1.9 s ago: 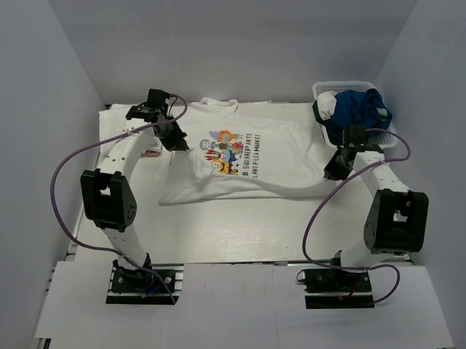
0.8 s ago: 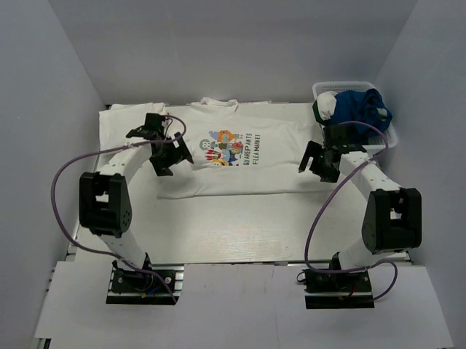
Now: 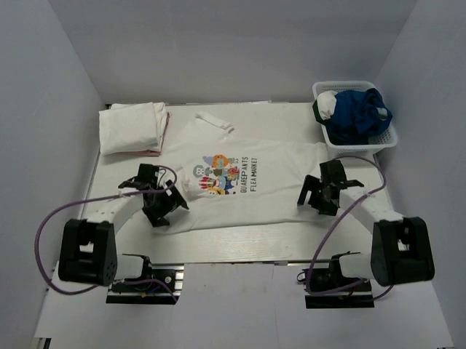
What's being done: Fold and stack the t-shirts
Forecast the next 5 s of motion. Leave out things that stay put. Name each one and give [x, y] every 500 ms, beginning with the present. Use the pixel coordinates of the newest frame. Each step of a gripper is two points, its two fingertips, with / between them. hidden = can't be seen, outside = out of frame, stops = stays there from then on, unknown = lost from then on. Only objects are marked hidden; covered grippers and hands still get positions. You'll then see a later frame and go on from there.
white t-shirt with cartoon print: [237, 181] [235, 191] [234, 195] stops
robot's left gripper: [169, 223]/[187, 209] [177, 214]/[195, 200] [193, 200]/[211, 189] [195, 151]/[215, 144] [180, 131]/[197, 126] [189, 129]/[200, 125] [196, 124]/[196, 124] [194, 130]/[194, 130] [190, 125]/[190, 125] [187, 127]/[187, 127] [183, 130]/[183, 130]
robot's right gripper: [298, 204]/[319, 212] [291, 206]/[311, 214] [289, 193]/[309, 202] [296, 167]/[318, 174] [297, 148]/[318, 153] [296, 148]/[317, 153] [295, 149]/[316, 154] [293, 147]/[313, 153] [299, 145]/[317, 154] [301, 146]/[317, 154] [312, 158]/[312, 158]

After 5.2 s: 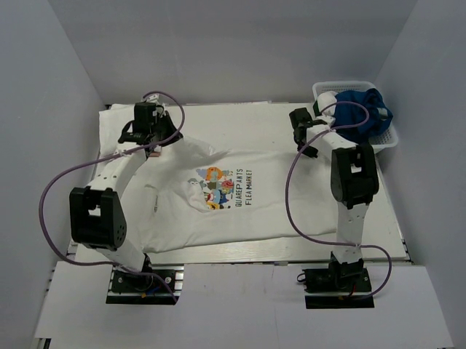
white t-shirt with cartoon print: [234, 196] [236, 203] [237, 208] [237, 209] [238, 209] [239, 206] [249, 180] [241, 180] stops
robot's left gripper: [182, 135]/[182, 135] [171, 164]/[171, 164] [170, 211]/[170, 211] [170, 234]/[171, 233] [161, 221]/[179, 203] [176, 209]/[193, 194] [207, 134]/[220, 121] [235, 115]/[242, 103] [228, 111]/[237, 98] [206, 142]/[223, 133] [199, 251]/[215, 242]
robot's right gripper: [313, 156]/[313, 156] [318, 159]/[318, 159] [318, 167]/[318, 167] [320, 179]/[320, 179] [313, 178]/[334, 190] [284, 186]/[304, 190] [268, 209]/[288, 210] [238, 244]/[250, 232] [233, 230]/[244, 214] [257, 245]/[272, 232] [264, 258]/[277, 251]

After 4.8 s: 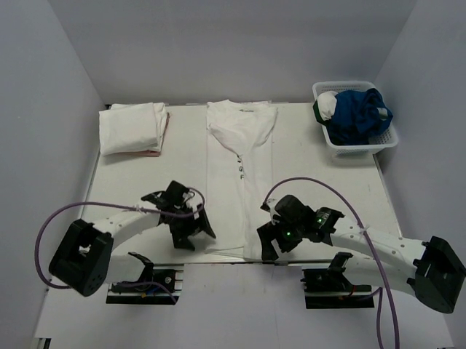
white t-shirt with cartoon print: [241, 180] [241, 180] [241, 179] [241, 165] [241, 154] [241, 149] [241, 148] [241, 148] [238, 151] stops
robot's left gripper: [195, 246]/[215, 235] [202, 256]/[213, 251] [211, 249]/[211, 249] [222, 215]/[222, 215] [221, 165]/[221, 165] [219, 154]/[219, 154] [210, 152]/[227, 143] [218, 161]/[235, 151] [219, 191]/[236, 181] [218, 166]/[237, 159] [209, 140]/[227, 133]
robot's right gripper: [262, 258]/[278, 247] [267, 260]/[277, 255] [270, 255]/[270, 255] [260, 208]/[260, 208] [267, 165]/[267, 165] [268, 151]/[268, 151] [253, 144]/[273, 143] [254, 155]/[275, 155] [254, 161]/[274, 162] [245, 156]/[263, 156] [242, 140]/[259, 143]

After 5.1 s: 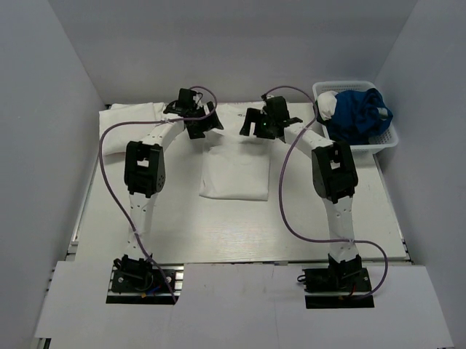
white t-shirt with cartoon print: [237, 153] [237, 153] [237, 153] [237, 153] [236, 164] [234, 165] [230, 160] [233, 153] stops
robot's left gripper: [206, 136]/[223, 129] [192, 148]/[211, 140] [195, 204]/[213, 196] [210, 197]/[210, 197] [209, 211]/[209, 211] [206, 185]/[206, 185] [201, 141]/[201, 141] [205, 128]/[205, 128] [213, 132]/[213, 132] [205, 130]/[222, 122] [208, 123]/[226, 117]
robot's right gripper: [241, 133]/[258, 135] [253, 154]/[272, 155] [257, 202]/[275, 202] [263, 200]/[263, 200] [268, 205]/[268, 205] [270, 189]/[270, 189] [268, 152]/[268, 152] [269, 138]/[269, 138] [270, 139]/[270, 139] [265, 131]/[284, 135] [238, 141]/[253, 145]

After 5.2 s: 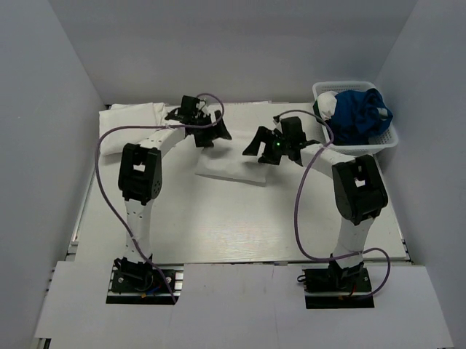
white t-shirt with cartoon print: [235, 156] [236, 157] [236, 158] [236, 158] [240, 158] [204, 139] [161, 118] [146, 114] [141, 117] [138, 121] [137, 121]
robot's left gripper: [214, 144]/[230, 138] [214, 155]/[230, 149] [198, 150]/[218, 146] [202, 158]/[219, 156] [216, 153]/[216, 153] [186, 114]/[186, 114] [150, 95]/[150, 95] [128, 93]/[128, 93] [109, 103]/[110, 103] [92, 113]/[114, 116] [102, 101]/[124, 95]
robot's right gripper: [244, 153]/[258, 159] [251, 158]/[264, 166] [259, 145]/[275, 145] [264, 161]/[282, 160] [268, 161]/[286, 160] [275, 160]/[295, 158] [276, 159]/[297, 158] [275, 161]/[296, 160] [274, 162]/[294, 161] [272, 160]/[292, 160] [275, 155]/[296, 155]

